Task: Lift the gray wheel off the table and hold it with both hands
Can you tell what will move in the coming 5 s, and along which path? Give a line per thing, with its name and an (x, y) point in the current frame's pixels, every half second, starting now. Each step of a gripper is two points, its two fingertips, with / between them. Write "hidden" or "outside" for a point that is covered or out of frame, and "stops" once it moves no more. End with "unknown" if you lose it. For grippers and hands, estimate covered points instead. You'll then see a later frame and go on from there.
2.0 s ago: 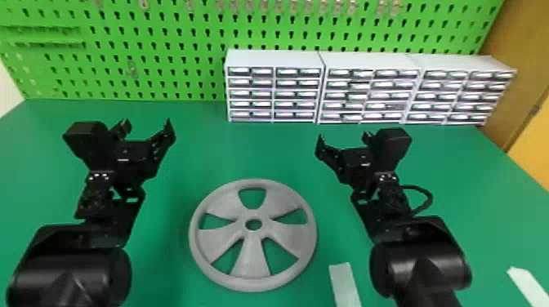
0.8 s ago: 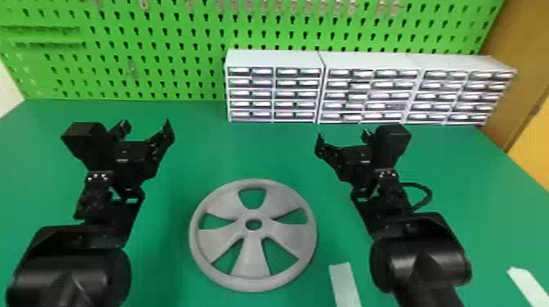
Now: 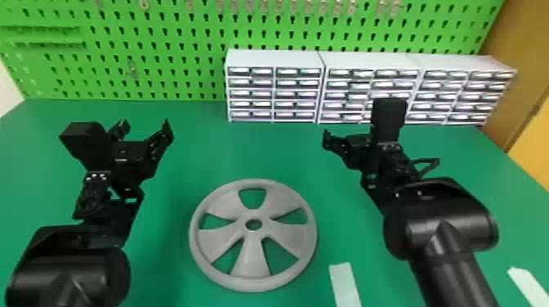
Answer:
robot's right gripper: (328, 128)/(370, 125) (326, 126)/(370, 127) (296, 149)/(338, 146) (289, 161)/(330, 158) (287, 186)/(326, 182) (291, 197)/(329, 193) (286, 199)/(324, 195) (285, 201)/(322, 195) (281, 204)/(317, 198) (286, 209)/(320, 201) (290, 210)/(319, 203)

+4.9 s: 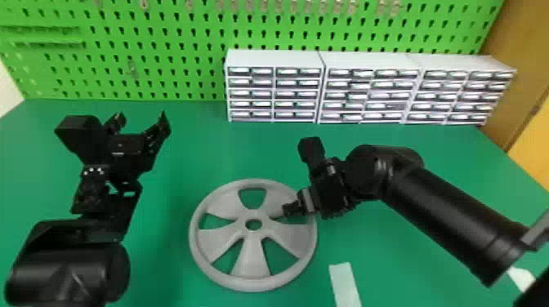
gray five-spoke wheel: (253, 233) (253, 233) (254, 229) (252, 226) (252, 195) (251, 165) (253, 135) (265, 115) (270, 106) (267, 104) (264, 102)
robot's left gripper: (128, 112)/(165, 111) (128, 112)/(165, 111) (128, 112)/(164, 111) (127, 112)/(164, 111) (125, 114)/(162, 113) (124, 114)/(161, 113) (135, 109)/(172, 108) (153, 116)/(189, 115) (162, 120)/(198, 118) (166, 122)/(201, 121) (172, 132)/(207, 128)
robot's right gripper: (288, 210)/(321, 203) (299, 211)/(308, 209) (302, 208)/(306, 207) (300, 205)/(304, 204) (296, 182)/(300, 181) (295, 147)/(299, 147) (306, 124)/(310, 124) (321, 103)/(326, 103) (330, 102)/(335, 102) (329, 102)/(335, 103) (328, 98)/(334, 99)

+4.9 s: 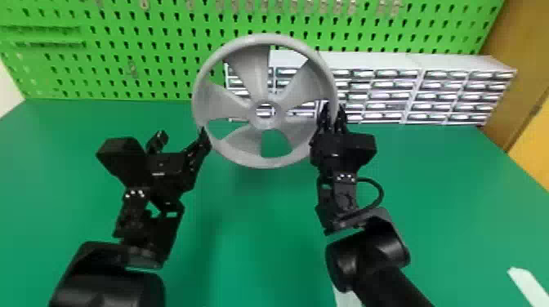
gray five-spoke wheel: (265, 102) (260, 101) (255, 101) stops
robot's left gripper: (170, 130)/(205, 127) (175, 130)/(209, 126) (176, 127)/(209, 123) (177, 122)/(209, 117) (183, 122)/(201, 119) (188, 127)/(194, 126) stops

